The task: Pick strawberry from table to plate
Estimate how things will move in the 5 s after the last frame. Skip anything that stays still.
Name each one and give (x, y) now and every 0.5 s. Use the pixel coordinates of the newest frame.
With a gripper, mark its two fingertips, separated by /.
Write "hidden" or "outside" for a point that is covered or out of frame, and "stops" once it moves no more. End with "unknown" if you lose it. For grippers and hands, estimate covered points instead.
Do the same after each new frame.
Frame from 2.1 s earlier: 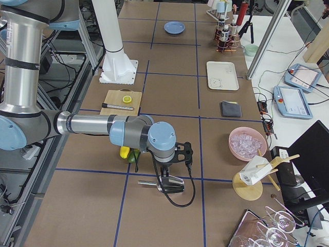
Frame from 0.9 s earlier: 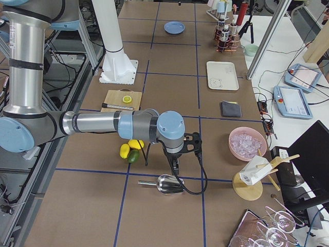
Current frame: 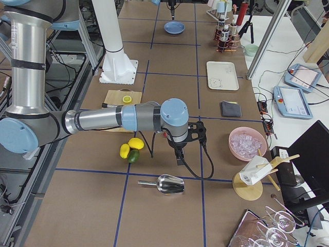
blue plate: (174, 28) (174, 28) (174, 28) (177, 27) (180, 26) (183, 31) (187, 45) (186, 57) (180, 66) (177, 70) (177, 71)
robot's left gripper: (173, 17)/(173, 20) (173, 20)/(173, 23) (174, 22)/(174, 25) (174, 24)/(174, 24) (175, 22)/(175, 22) (189, 19)/(189, 19) (188, 35)/(189, 35) (179, 52)/(179, 52) (174, 61)/(174, 62) (171, 63)/(172, 64) (171, 63)/(172, 64)
robot's right gripper: (178, 142)/(181, 161) (179, 140)/(182, 159) (179, 139)/(182, 157) (180, 138)/(182, 157) (179, 137)/(182, 155) (179, 132)/(180, 149) (183, 121)/(184, 138) (188, 109)/(187, 124) (187, 99)/(186, 114) stops

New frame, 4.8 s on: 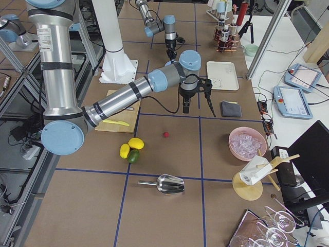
red strawberry: (166, 135) (166, 135) (166, 135) (166, 135) (166, 135) (166, 135) (166, 135) (168, 129) (170, 122) (172, 105) (175, 89)
robot's left gripper: (171, 64)/(171, 64) (172, 58)/(176, 60) (179, 45)/(183, 48) (187, 35)/(191, 38) (188, 31)/(191, 34) (188, 31)/(191, 34) (188, 31)/(191, 34) (188, 31)/(191, 34) (189, 29)/(193, 32) (193, 21)/(196, 25) (197, 10)/(198, 16)
robot's right gripper: (187, 98)/(186, 112) (185, 99)/(184, 112) (176, 108)/(176, 121) (172, 122)/(172, 135) (168, 126)/(168, 138) (167, 127)/(167, 138) (167, 129)/(168, 138) (168, 131)/(168, 135) (172, 120)/(172, 124) (184, 93)/(184, 97) (181, 73)/(181, 76)

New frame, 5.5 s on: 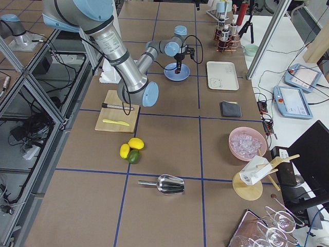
robot's left gripper: (198, 4)/(198, 11) (198, 4)/(198, 11) (198, 5)/(198, 11) (198, 4)/(198, 11) (199, 2)/(199, 8) outside outside outside stops
robot's right gripper: (178, 71)/(178, 73) (178, 71)/(178, 73) (178, 71)/(178, 73) (180, 65)/(180, 71) (192, 57)/(192, 66) (200, 79)/(204, 90) (191, 114)/(196, 129) (182, 140)/(186, 157) (183, 151)/(187, 169) (182, 160)/(185, 179) (184, 158)/(187, 177)

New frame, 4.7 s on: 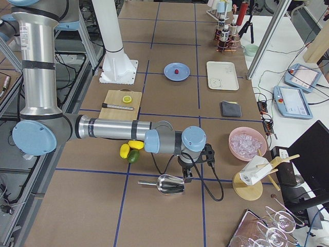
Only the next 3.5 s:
robot's right gripper: (182, 160)/(185, 178) (185, 157)/(187, 176) (185, 157)/(188, 175) (186, 156)/(188, 174) (186, 155)/(189, 173) (187, 153)/(190, 171) (189, 146)/(193, 163) (195, 129)/(202, 145)

